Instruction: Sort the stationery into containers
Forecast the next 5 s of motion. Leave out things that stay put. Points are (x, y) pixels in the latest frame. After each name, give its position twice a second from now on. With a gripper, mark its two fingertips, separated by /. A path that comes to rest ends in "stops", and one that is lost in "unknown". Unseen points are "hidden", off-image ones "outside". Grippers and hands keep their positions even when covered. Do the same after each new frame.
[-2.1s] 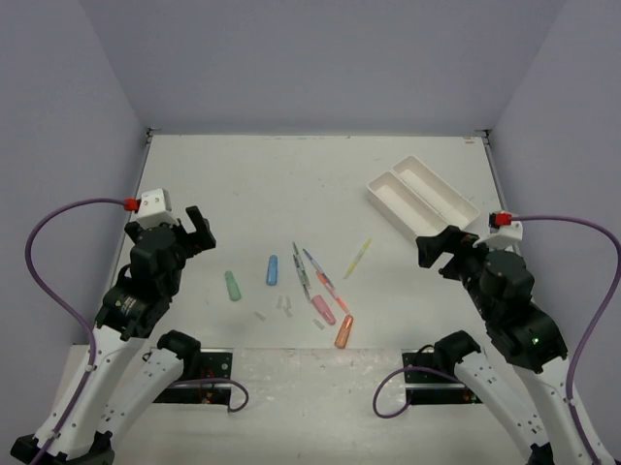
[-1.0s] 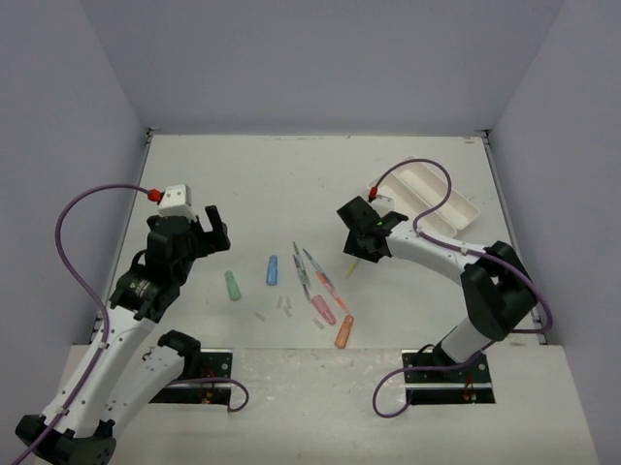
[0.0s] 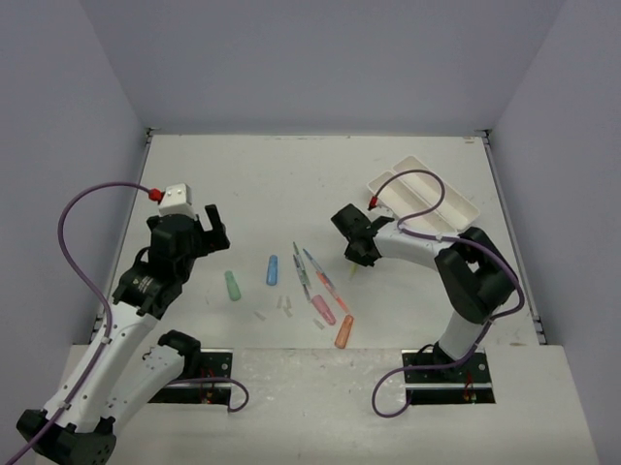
yellow highlighter pen: (358, 259) (374, 237) (392, 213) (398, 221) (395, 222) (381, 232) (349, 260) (340, 269) (343, 263) stops
clear pen cap: (259, 316) (259, 316) (259, 316) hidden hidden hidden hidden (327, 205) (340, 213) (345, 218) (345, 219)
robot's left gripper: (185, 233)/(222, 226) (211, 250)/(243, 235) (247, 310)/(274, 297) (250, 317)/(261, 310) (254, 317)/(262, 312) (259, 313)/(259, 313) (298, 231)/(298, 231) (332, 208)/(332, 208) (340, 213)/(340, 213) (344, 216)/(344, 217) (345, 218)/(345, 218)
robot's right gripper: (358, 259)/(359, 259) (366, 225)/(368, 226) (397, 221)/(400, 222) (397, 222)/(399, 222) (394, 223)/(397, 223) (387, 227)/(389, 227) (341, 278)/(342, 277) (339, 272)/(340, 271) (343, 269)/(344, 268) stops

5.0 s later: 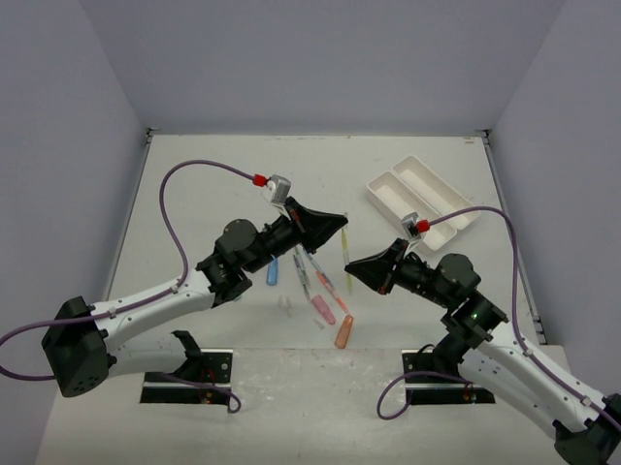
yellow highlighter pen: (346, 261) (346, 261) (347, 260) (347, 259) (341, 251) (340, 242) (340, 242) (340, 246) (340, 247) (340, 250) (334, 240)
clear pen cap: (345, 219) (345, 219) (343, 221) (343, 224) (336, 219) (340, 210) (344, 212) (343, 217) (341, 219) (339, 220) (332, 211)
robot's left gripper: (345, 218)/(345, 218) (344, 217)/(344, 217) (343, 219)/(343, 219) (342, 223)/(342, 223) (337, 218)/(337, 219) (342, 219)/(343, 219) (346, 226)/(347, 226) (339, 223)/(345, 232) (336, 205)/(343, 214) (345, 214)/(346, 216) (339, 207)/(339, 207)
robot's right gripper: (346, 266)/(347, 265) (346, 266)/(347, 265) (347, 266)/(348, 265) (347, 262)/(348, 261) (340, 253)/(341, 252) (339, 245)/(340, 244) (332, 240)/(335, 236) (330, 240)/(330, 239) (329, 246)/(330, 245) (329, 247)/(330, 246) (323, 234)/(324, 233)

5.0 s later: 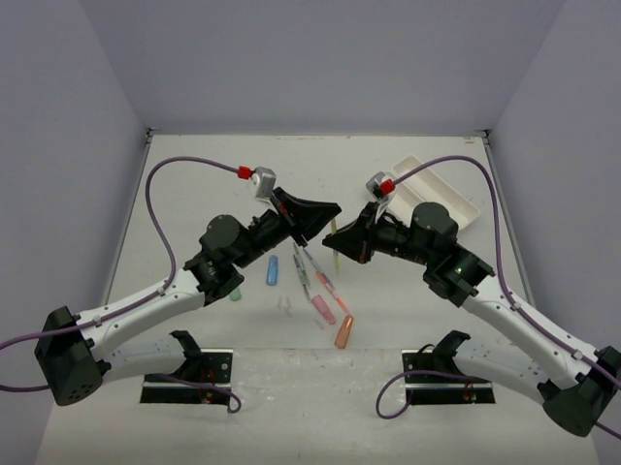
yellow highlighter pen: (335, 240) (327, 233) (361, 212) hidden hidden (411, 208) hidden (411, 208) stops
blue pen: (319, 269) (319, 269) (319, 269) (319, 269) (319, 269) (319, 269) (319, 269) (319, 269) (320, 269) (323, 264) (339, 251)
clear pen cap: (333, 211) (318, 204) (353, 188) hidden hidden hidden hidden (397, 195) stops
robot's left gripper: (340, 210)/(341, 210) (326, 202)/(326, 203) (243, 174)/(279, 165) (230, 224)/(267, 224) (224, 240)/(261, 244) (220, 242)/(257, 244) (200, 244)/(239, 243) (204, 245)/(243, 245) (207, 243)/(246, 245) (208, 243)/(247, 245) (225, 250)/(262, 251)
robot's right gripper: (325, 237)/(325, 236) (316, 229)/(317, 228) (359, 204)/(360, 203) (415, 183)/(417, 183) (410, 195)/(413, 192) (399, 197)/(410, 190) (305, 254)/(318, 248) (319, 267)/(325, 264) (313, 265)/(320, 261) (320, 260)/(323, 258) (336, 250)/(338, 250)

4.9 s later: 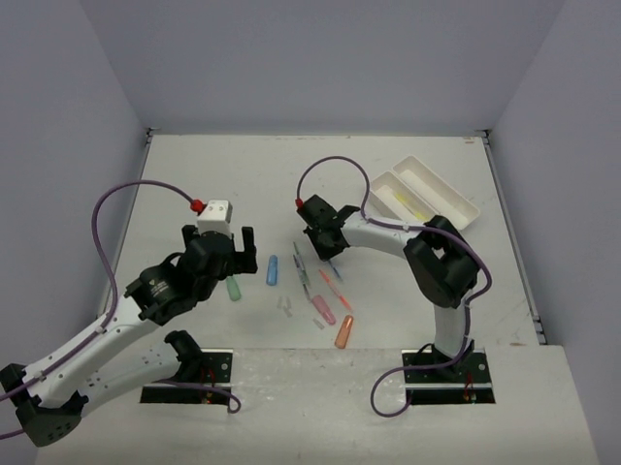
blue pen: (329, 261) (380, 214) (381, 234) (380, 237) (380, 238) (378, 238) (369, 242) (339, 256) (308, 281) (301, 281) (300, 279)
clear pen cap: (279, 302) (279, 302) (279, 302) (279, 302) (279, 302) hidden hidden hidden (284, 232) (293, 237) (295, 239)
robot's left gripper: (216, 247)/(254, 249) (249, 273)/(281, 272) (270, 283)/(283, 283) (271, 288)/(282, 288) (272, 294)/(281, 294) (278, 294)/(281, 295) (277, 295)/(277, 295) (279, 245)/(279, 245) (281, 218)/(281, 218) (293, 226)/(293, 226) (293, 227)/(293, 227)
robot's right gripper: (327, 256)/(329, 255) (379, 205)/(381, 205) (380, 227)/(382, 227) (379, 230)/(381, 230) (378, 231)/(380, 230) (377, 231)/(379, 230) (375, 232)/(377, 231) (331, 260)/(333, 259) (300, 282)/(301, 281) (297, 275)/(298, 274) (297, 273)/(297, 272)

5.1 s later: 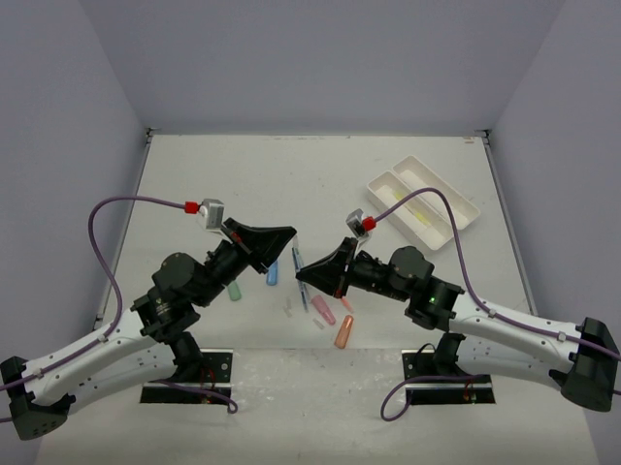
blue pen: (300, 279) (301, 278) (301, 278) (301, 277) (302, 278) (304, 276) (304, 275) (304, 275) (304, 274) (304, 270) (301, 264)
robot's right gripper: (297, 273)/(298, 272) (298, 271)/(299, 270) (298, 272)/(299, 271) (298, 272)/(299, 271) (301, 272)/(301, 271) (302, 270)/(302, 269) (302, 270)/(303, 269) (303, 271)/(303, 269) (303, 269)/(303, 268) (302, 262)/(303, 261) (298, 255)/(299, 253)

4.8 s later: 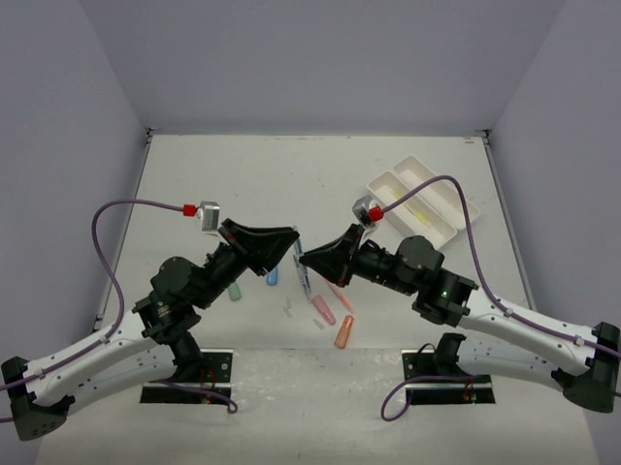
blue pen: (302, 264) (300, 262) (299, 259) (298, 258) (298, 255) (299, 249) (293, 236) hidden (407, 202) (407, 208) (408, 210)
clear pen cap: (296, 233) (293, 232) (290, 228) (289, 227) (288, 225) (286, 222) (277, 214) hidden hidden hidden (394, 199)
robot's left gripper: (292, 228)/(297, 231) (300, 234)/(303, 236) (308, 238)/(308, 238) (302, 228)/(312, 241) (291, 209)/(303, 221) (306, 218)/(307, 219) (287, 199)/(287, 199) (233, 204)/(267, 200) (225, 229)/(263, 231) (224, 234)/(262, 239) (231, 243)/(269, 244)
robot's right gripper: (301, 257)/(302, 255) (297, 257)/(297, 256) (291, 261)/(295, 254) (281, 271)/(282, 269) (283, 272)/(284, 270) (287, 268)/(288, 266) (279, 243)/(279, 242) (343, 219)/(344, 218) (406, 193)/(408, 192) (408, 206)/(415, 202) (325, 240)/(336, 235)

